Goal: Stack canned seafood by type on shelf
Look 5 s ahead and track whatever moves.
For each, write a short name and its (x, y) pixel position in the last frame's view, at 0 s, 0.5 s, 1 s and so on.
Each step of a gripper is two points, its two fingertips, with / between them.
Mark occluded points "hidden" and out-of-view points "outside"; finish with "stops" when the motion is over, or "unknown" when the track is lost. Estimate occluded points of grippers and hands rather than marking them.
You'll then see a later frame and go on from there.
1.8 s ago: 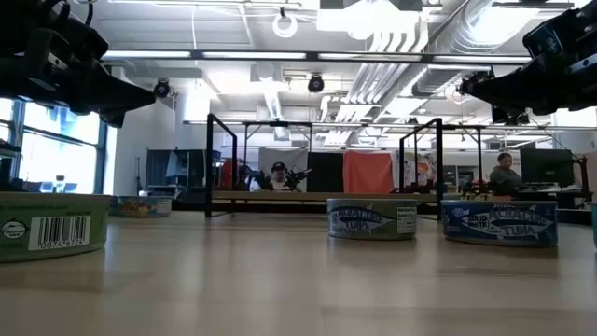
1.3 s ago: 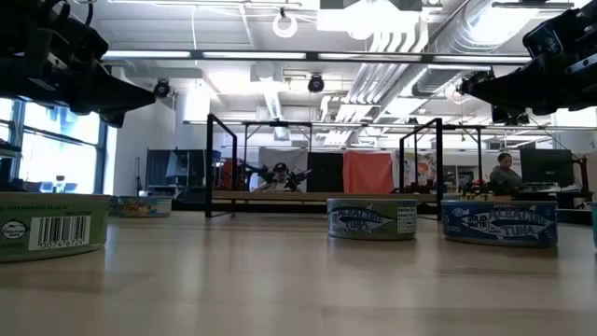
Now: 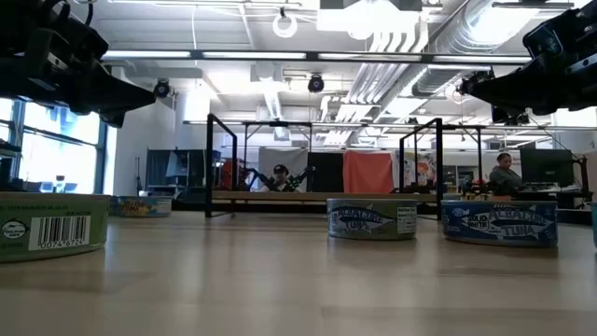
robot's left gripper: (154, 101)/(154, 101) (154, 100)/(154, 100) (154, 99)/(154, 99) (155, 98)/(155, 98) (154, 98)/(154, 98) (154, 101)/(153, 101) (155, 91)/(155, 91) (156, 89)/(156, 89) (156, 88)/(156, 88) (157, 81)/(157, 81) (173, 88)/(173, 88)
robot's right gripper: (471, 94)/(471, 94) (471, 94)/(471, 94) (471, 94)/(471, 94) (471, 93)/(471, 93) (460, 80)/(460, 81) (465, 113)/(465, 113) (481, 184)/(486, 182) (482, 209)/(485, 203) (445, 203)/(444, 203) (409, 204)/(409, 204) (402, 198)/(396, 188)

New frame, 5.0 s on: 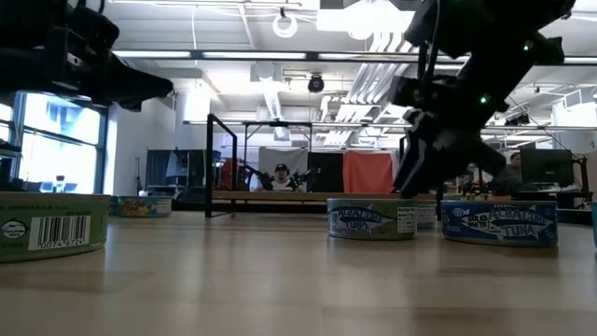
light blue tuna can: (407, 213) hidden (347, 201) (333, 191) (315, 180) (314, 182) (304, 187) (295, 186) (316, 169) (342, 156) (364, 155)
robot's left gripper: (173, 88)/(173, 88) (216, 79)/(216, 79) (268, 123)/(258, 137) (293, 146)/(282, 174) (307, 166)/(300, 193) (298, 183)/(294, 196) (282, 191)/(277, 204) (274, 187)/(270, 196) (273, 186)/(267, 201) (264, 153)/(263, 164) (242, 80)/(243, 83)
robot's right gripper: (402, 198)/(396, 188) (395, 215)/(395, 214) (349, 189)/(349, 189) (317, 159)/(317, 159) (312, 152)/(312, 152) (314, 154)/(314, 154) (318, 161)/(318, 158) (298, 177)/(299, 161) (304, 181)/(306, 172) (363, 107)/(365, 101) (365, 166)/(363, 158)

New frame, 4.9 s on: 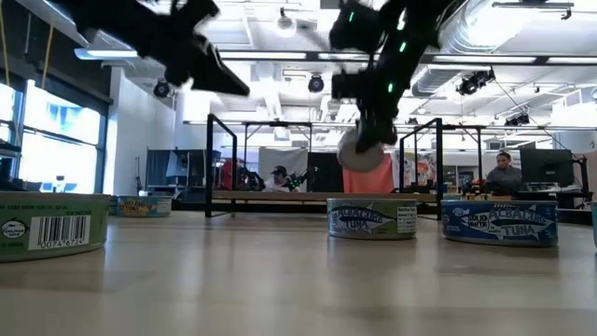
light blue tuna can: (360, 150) (379, 174) (381, 185) (384, 185) (393, 185) stops
green albacore tuna can: (372, 219) (372, 219) (372, 219) (372, 219) (372, 219) (372, 219) (372, 219) (372, 219) (368, 210) (363, 201) (359, 192)
robot's left gripper: (246, 88)/(247, 93) (238, 80)/(240, 82) (237, 82)/(239, 84) (238, 82)/(239, 84) (237, 83)/(239, 85) (232, 93)/(232, 95) (273, 84)/(250, 78) (359, 158)/(343, 171) (353, 206)/(347, 214) (352, 200)/(352, 200) (358, 146)/(358, 146)
robot's right gripper: (359, 154)/(359, 146) (378, 177)/(376, 167) (377, 180)/(378, 168) (375, 179)/(375, 179) (374, 173)/(374, 173) (321, 113)/(321, 113) outside outside (425, 78)/(427, 83) (425, 91)/(423, 94) (390, 173)/(380, 142)

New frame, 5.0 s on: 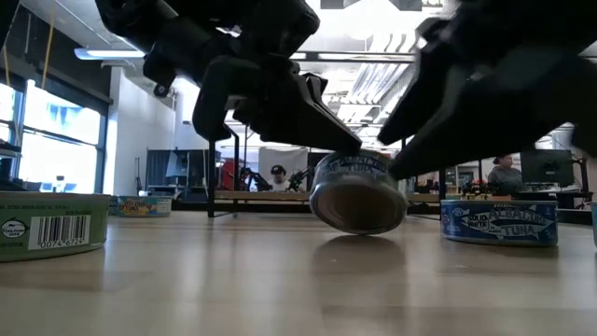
green albacore tuna can: (359, 192) (355, 190) (378, 159) (328, 151) (328, 176) (329, 183) (328, 184) stops
robot's left gripper: (358, 146)/(358, 146) (358, 145)/(358, 145) (273, 118)/(273, 118) (198, 80)/(198, 80) (177, 82)/(177, 82) (178, 81)/(178, 81) (177, 82)/(177, 82) (173, 78)/(173, 78) (173, 78)/(173, 78) (172, 78)/(172, 78) (165, 76)/(165, 76)
robot's right gripper: (390, 173)/(380, 142) (361, 201)/(359, 173) (379, 151)/(380, 140) (330, 153)/(330, 145) (331, 177)/(331, 170) (327, 181)/(329, 167) (307, 163)/(317, 155) (326, 172)/(330, 171) (324, 176)/(324, 176) (313, 147)/(314, 147) (373, 104)/(373, 104)

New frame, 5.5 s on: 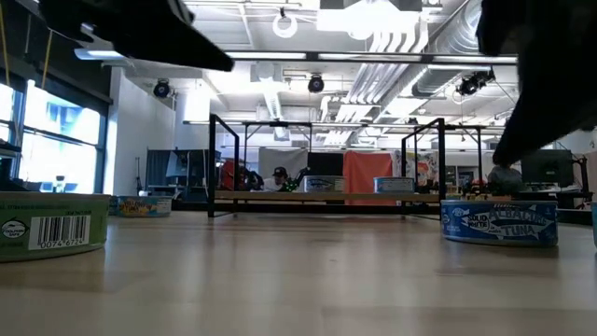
dark blue albacore tuna can: (500, 223) (500, 223) (472, 223) (363, 219) (303, 217) (306, 218) (302, 206) (298, 192) (284, 188) (260, 188) (256, 188)
robot's left gripper: (236, 65)/(236, 65) (256, 72)/(256, 72) (252, 71)/(252, 71) (253, 74)/(253, 74) (272, 149)/(261, 156) (295, 207)/(285, 216) (293, 193)/(293, 193) (298, 153)/(298, 153) (306, 114)/(303, 116) (285, 137)/(266, 156) (267, 160)/(257, 170)
robot's right gripper: (495, 164)/(495, 164) (399, 191)/(399, 191) (526, 196)/(526, 195) (348, 208)/(348, 208) (339, 130)/(339, 131) (371, 103)/(371, 104) (365, 158)/(344, 134) (320, 212)/(314, 172) (296, 193)/(300, 180) (273, 184)/(279, 178) (267, 184)/(277, 177)

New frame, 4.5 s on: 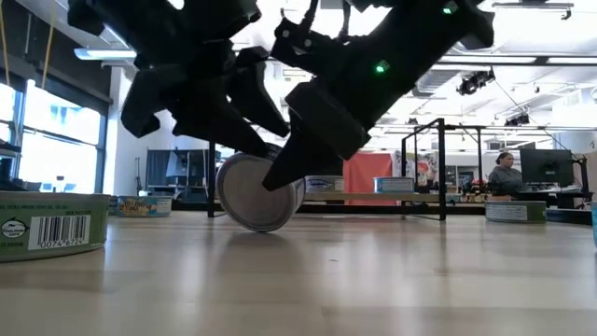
dark blue albacore tuna can: (260, 188) (256, 188) (264, 188) (275, 147) (286, 107) (287, 106) (282, 133) (277, 153) (270, 150) (267, 157) (264, 167)
robot's left gripper: (285, 137)/(266, 156) (267, 160)/(257, 170) (269, 159)/(263, 167) (291, 86)/(285, 83) (284, 58)/(276, 51) (296, 63)/(282, 66) (301, 110)/(288, 124) (270, 115)/(265, 126) (270, 126)/(270, 137) (264, 153)/(263, 164) (268, 156)/(267, 178)
robot's right gripper: (273, 184)/(279, 178) (267, 184)/(277, 177) (372, 192)/(379, 177) (319, 148)/(331, 150) (277, 83)/(288, 85) (295, 146)/(302, 143) (289, 149)/(295, 147) (326, 164)/(338, 157) (348, 145)/(366, 143) stops

